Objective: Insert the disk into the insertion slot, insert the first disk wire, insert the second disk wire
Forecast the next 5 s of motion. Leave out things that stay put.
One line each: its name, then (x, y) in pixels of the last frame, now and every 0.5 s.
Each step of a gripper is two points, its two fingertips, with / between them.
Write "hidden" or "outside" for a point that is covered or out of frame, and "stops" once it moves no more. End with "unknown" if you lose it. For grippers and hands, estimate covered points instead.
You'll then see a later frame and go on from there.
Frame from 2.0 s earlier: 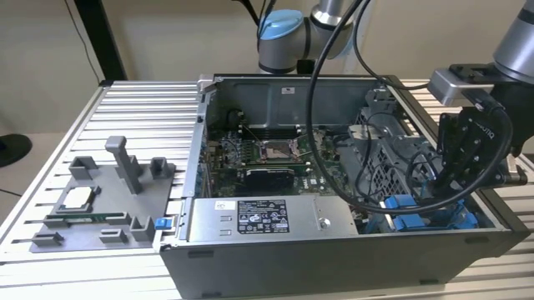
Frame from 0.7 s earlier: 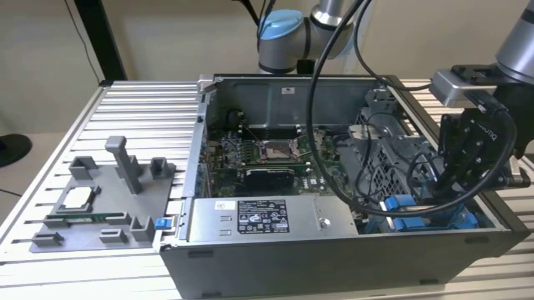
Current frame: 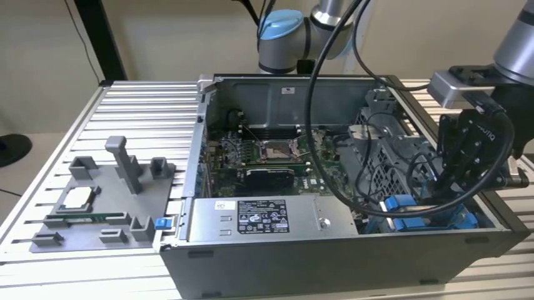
gripper: (441, 191)/(441, 191) (441, 190)/(441, 190) (441, 189)/(441, 189) (440, 190)/(440, 190) (438, 193)/(438, 193) (435, 196)/(435, 196) (433, 198)/(433, 198) (426, 166)/(458, 211) (432, 156)/(467, 202) (436, 150)/(472, 196) (446, 144)/(480, 190)

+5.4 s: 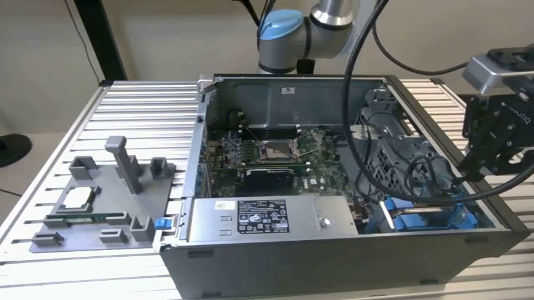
gripper: (455, 145)/(490, 191) (454, 147)/(489, 194) (452, 146)/(486, 193) (451, 147)/(484, 194) (451, 147)/(481, 195) (455, 171)/(455, 171) (457, 167)/(457, 167) (461, 168)/(461, 168) (466, 180)/(466, 180) stops

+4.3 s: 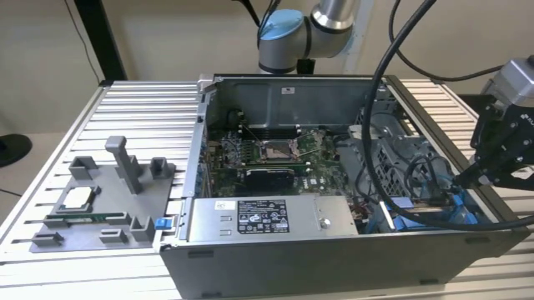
gripper: (464, 181)/(464, 181) (464, 180)/(464, 180) (463, 180)/(463, 180) (463, 174)/(463, 174) (462, 174)/(462, 174) (456, 146)/(482, 199) (454, 147)/(481, 200) stops

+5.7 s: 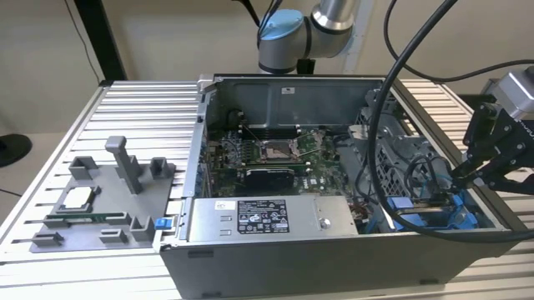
gripper: (451, 149)/(481, 202) (451, 149)/(481, 202) (451, 149)/(480, 202) (451, 149)/(480, 202) (459, 177)/(459, 177) (459, 176)/(459, 176) (462, 177)/(462, 177) (467, 177)/(467, 177) (460, 149)/(491, 202) (458, 150)/(488, 204) (455, 151)/(484, 205)

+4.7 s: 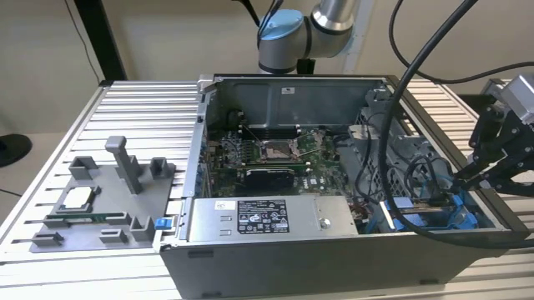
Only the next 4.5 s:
blue disk data cable: (436, 171) (436, 171) (436, 171) (435, 171) (435, 171) (434, 169) (432, 167) (423, 163) (416, 163) (411, 163)
gripper: (457, 151)/(487, 204) (454, 151)/(483, 205) (452, 152)/(480, 206) (456, 179)/(459, 183) (457, 181)/(457, 181) (457, 181)/(457, 181) (458, 175)/(458, 175) (447, 170)/(447, 170) (434, 170)/(434, 170) (432, 173)/(432, 173)

